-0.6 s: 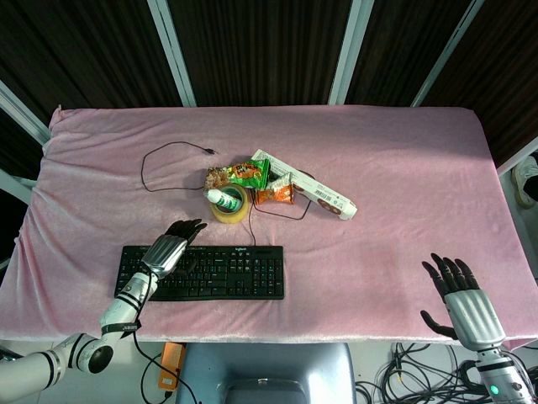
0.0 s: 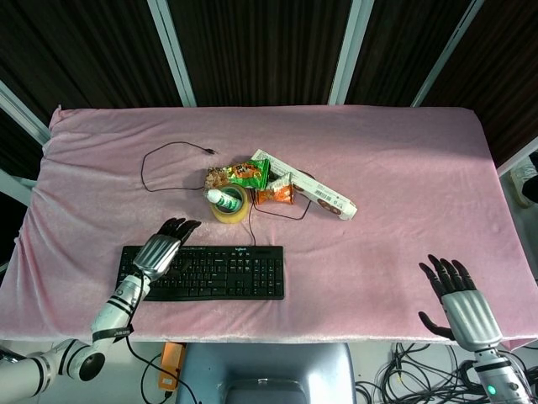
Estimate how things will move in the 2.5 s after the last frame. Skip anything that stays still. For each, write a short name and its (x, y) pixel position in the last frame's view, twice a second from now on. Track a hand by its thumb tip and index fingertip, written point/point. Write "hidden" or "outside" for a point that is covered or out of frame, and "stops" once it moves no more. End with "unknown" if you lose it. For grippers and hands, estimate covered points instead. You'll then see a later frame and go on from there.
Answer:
left robot hand: (190, 261)/(200, 223) (117, 288)/(127, 265) (110, 297)/(124, 276) (111, 298)/(124, 278) (108, 298)/(120, 275) (94, 291)/(106, 256)
right robot hand: (419, 312)/(420, 263) (416, 313)/(414, 265) (412, 314)/(409, 267) (412, 314)/(410, 266) (413, 314)/(411, 266) (414, 312)/(414, 264)

